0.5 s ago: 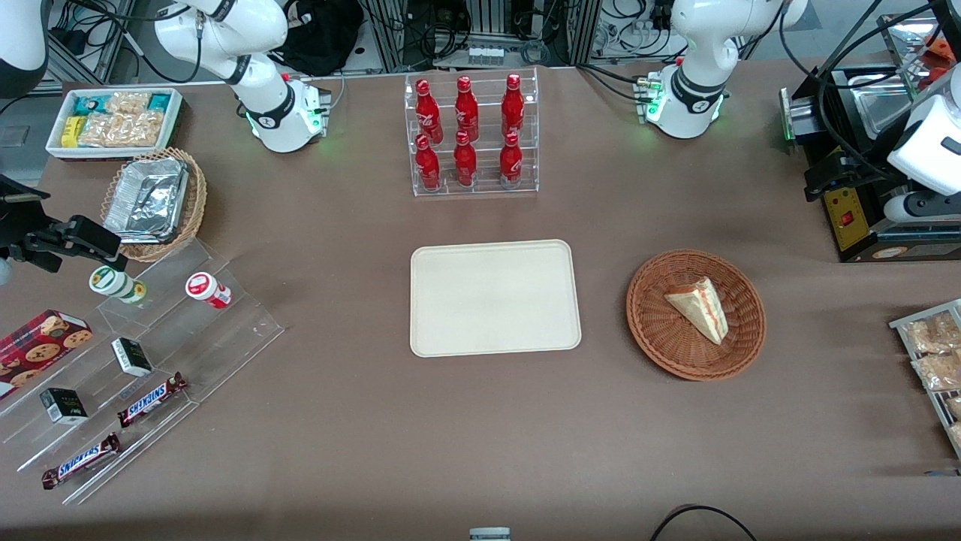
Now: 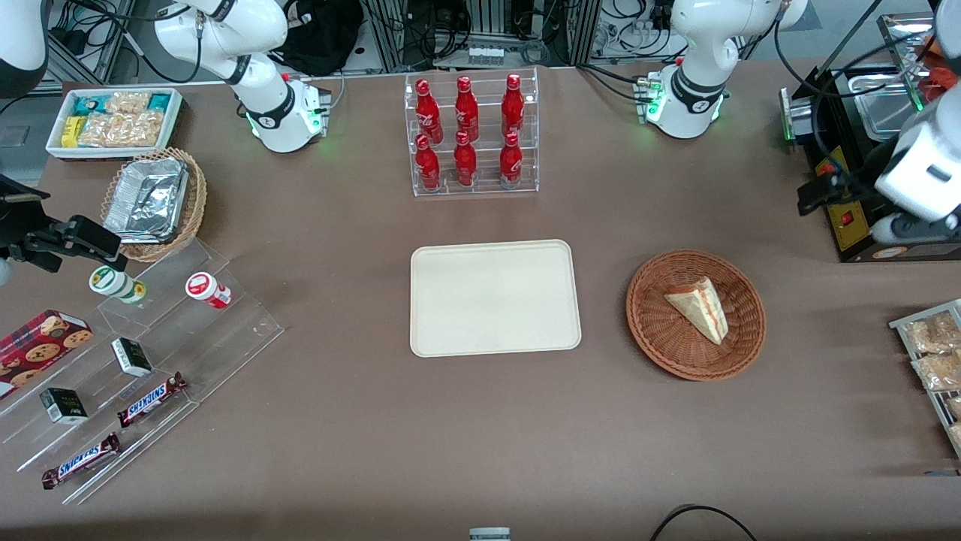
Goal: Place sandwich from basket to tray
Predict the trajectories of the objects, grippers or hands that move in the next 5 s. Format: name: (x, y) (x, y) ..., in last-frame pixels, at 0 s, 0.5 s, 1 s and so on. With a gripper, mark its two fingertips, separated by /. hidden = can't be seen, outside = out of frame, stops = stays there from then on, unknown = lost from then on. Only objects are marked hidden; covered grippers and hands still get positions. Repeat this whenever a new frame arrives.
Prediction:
triangular sandwich: (700, 308) (700, 308) (700, 308) (700, 308) (700, 308) (701, 312) (718, 301) (629, 302) (546, 297) (506, 297) (498, 295)
gripper: (802, 210)/(864, 204) (756, 284)/(804, 270) (719, 302)/(751, 274) (700, 301)/(728, 275) (691, 302)/(718, 276) (688, 302)/(705, 286) (714, 288)/(720, 283) (624, 272)/(631, 270) (539, 269)/(546, 268) (504, 276)/(510, 276) (492, 276)/(506, 275)

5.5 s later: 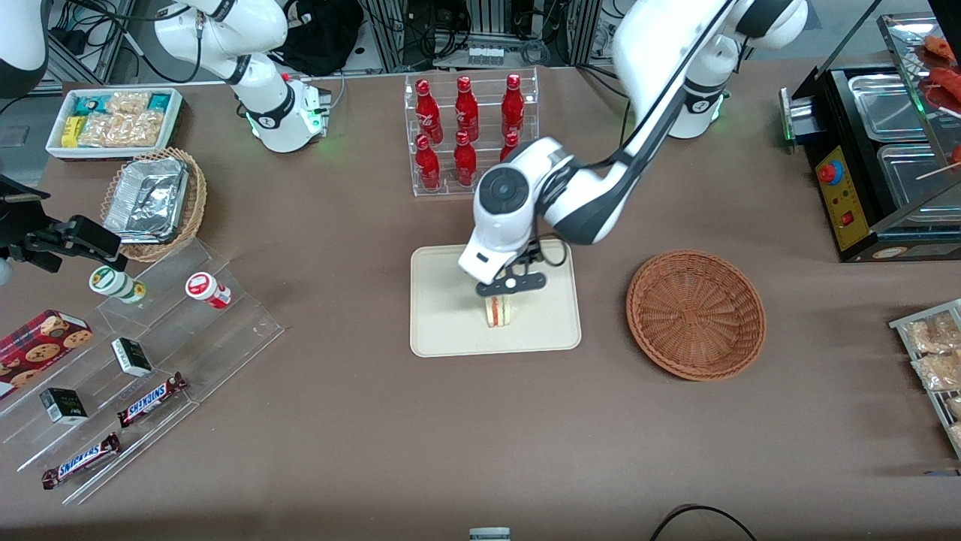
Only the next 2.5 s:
gripper: (484, 273)/(525, 265) (578, 255)/(626, 234) (715, 219)/(771, 203) (783, 205)/(843, 200) (786, 202)/(845, 201) (793, 203)/(855, 201)

